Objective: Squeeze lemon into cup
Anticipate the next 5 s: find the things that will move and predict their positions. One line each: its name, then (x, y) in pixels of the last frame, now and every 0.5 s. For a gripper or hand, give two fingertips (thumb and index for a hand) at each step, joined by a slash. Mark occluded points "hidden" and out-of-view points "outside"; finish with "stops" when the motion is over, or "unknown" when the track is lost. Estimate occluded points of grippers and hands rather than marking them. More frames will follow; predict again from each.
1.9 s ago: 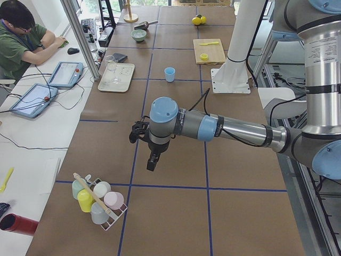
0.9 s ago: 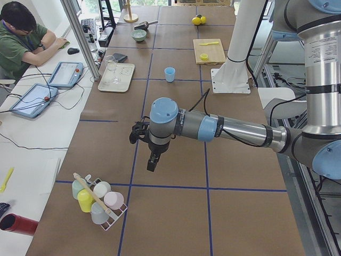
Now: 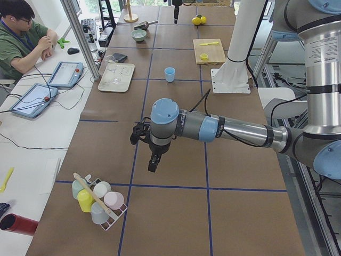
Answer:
hand on the left: (48, 38)/(52, 42) (48, 40)/(52, 43) (48, 42)/(53, 45) (48, 43)/(53, 46) (48, 43)/(54, 47) (48, 43)/(54, 47) (48, 43)/(54, 47) (48, 43)/(54, 47) (48, 43)/(54, 47) (48, 43)/(54, 47) (37, 38)/(40, 39)
robot's right gripper: (177, 25)/(177, 21) (187, 39)/(188, 34) (195, 48)/(196, 43) (200, 56)/(200, 50) (202, 59)/(202, 53) (203, 60)/(203, 54) (204, 60)/(204, 54) (204, 60)/(203, 54) (202, 60)/(202, 55) (200, 58)/(200, 54) (200, 55)/(200, 52)

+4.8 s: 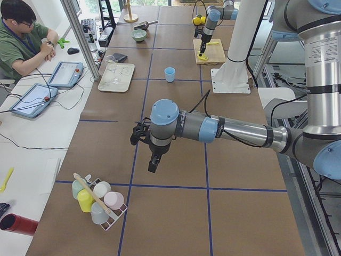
yellow lemon slice: (201, 54) (199, 51) (194, 50) (184, 57) (174, 63) (171, 66) (169, 69) hidden hidden hidden hidden
hand on the left: (48, 43)/(54, 47) (25, 31)/(25, 31) (10, 23)/(8, 19) (17, 23)/(19, 19) (24, 23)/(30, 20) (23, 24)/(28, 20) (21, 24)/(24, 20) (22, 25)/(24, 21) (23, 26)/(26, 22) (25, 26)/(28, 24) (26, 27)/(29, 24)
robot's left gripper: (153, 170)/(160, 152) (153, 170)/(160, 152) (153, 170)/(160, 152) (153, 170)/(160, 152) (153, 170)/(160, 152) (153, 170)/(160, 153) (153, 170)/(161, 153) (153, 170)/(160, 153) (152, 169)/(159, 151) (145, 152)/(151, 135) (142, 129)/(146, 114)
robot's right gripper: (200, 56)/(200, 53) (199, 52)/(200, 49) (193, 49)/(194, 47) (181, 56)/(183, 53) (172, 66)/(174, 63) (167, 69)/(169, 65) (166, 69)/(168, 65) (165, 69)/(168, 64) (165, 64)/(168, 57) (166, 43)/(166, 36) (163, 24)/(161, 18)

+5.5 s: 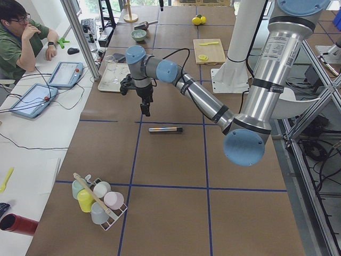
steel muddler with black tip: (166, 130) (166, 130) (166, 130) (166, 130) (165, 129) (164, 126) (163, 118) (159, 93) (155, 67) (157, 56) (160, 45)
reacher stick with green handle: (66, 35) (66, 35) (65, 35) (63, 33) (60, 30) (53, 28) (48, 26) stops
hand on the left: (26, 28)/(30, 25) (47, 37)/(51, 37) (61, 43)/(66, 45) (58, 42)/(63, 44) (56, 41)/(60, 44) (54, 41)/(59, 43) stops
hand on the right: (46, 55)/(47, 60) (42, 52)/(42, 57) (39, 50)/(37, 55) (37, 49)/(36, 54) (37, 49)/(36, 54) (39, 50)/(37, 55) stops
robot's left gripper: (149, 116)/(151, 103) (157, 115)/(158, 103) (159, 125)/(160, 114) (161, 133)/(162, 122) (163, 136)/(164, 125) (163, 132)/(164, 129) (159, 122)/(159, 119) (145, 93)/(146, 90) (151, 69)/(152, 66) (156, 54)/(158, 51) (155, 43)/(157, 40)

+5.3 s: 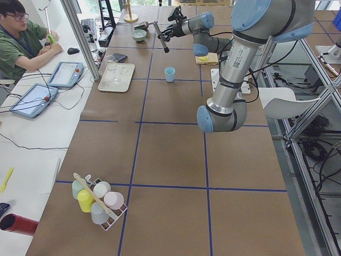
steel muddler with black tip: (161, 38) (165, 45) (168, 50) (169, 53) (169, 56) (169, 59) (168, 60) (168, 61) (167, 55) (164, 44) (162, 61)
hand on the right: (41, 50)/(39, 55) (36, 44)/(33, 48) (32, 41)/(29, 44) (34, 44)/(31, 49) (35, 48)/(33, 53) (37, 50)/(35, 55) stops
robot's left gripper: (158, 38)/(160, 35) (164, 42)/(165, 39) (166, 50)/(168, 48) (167, 52)/(169, 49) (167, 55)/(168, 53) (166, 60)/(167, 57) (166, 63)/(167, 61) (166, 63)/(167, 61) (163, 53)/(165, 51) (161, 43)/(163, 41) (158, 53)/(161, 51)

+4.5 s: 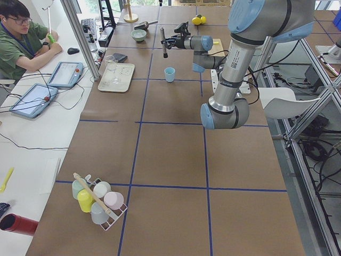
steel muddler with black tip: (164, 43) (162, 60) (160, 77) (158, 96) (155, 119) (155, 129) (158, 134) (159, 137) (161, 141) (163, 143) (163, 143)
robot's left gripper: (161, 43)/(163, 41) (158, 52)/(161, 50) (156, 73)/(159, 69) (158, 102)/(159, 98) (155, 125)/(155, 121) (152, 132)/(153, 129) (155, 136)/(156, 134) (158, 141)/(159, 138) (160, 145)/(161, 142) (157, 143)/(160, 133) (139, 131)/(142, 121)

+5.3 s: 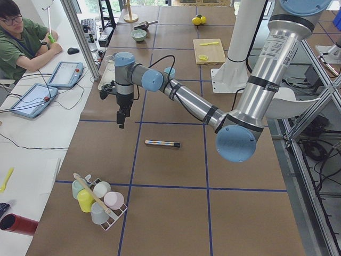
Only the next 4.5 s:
hand on the right: (39, 51)/(36, 55) (39, 51)/(36, 55) (38, 50)/(34, 54) (33, 46)/(29, 47) (31, 43)/(26, 43) (30, 41)/(25, 38) (29, 39)/(24, 34) (30, 39)/(24, 34) stops
robot's left gripper: (122, 129)/(128, 118) (118, 149)/(127, 135) (125, 183)/(133, 165) (132, 192)/(139, 173) (133, 189)/(139, 170) (134, 188)/(140, 169) (135, 189)/(140, 169) (135, 188)/(140, 169) stops

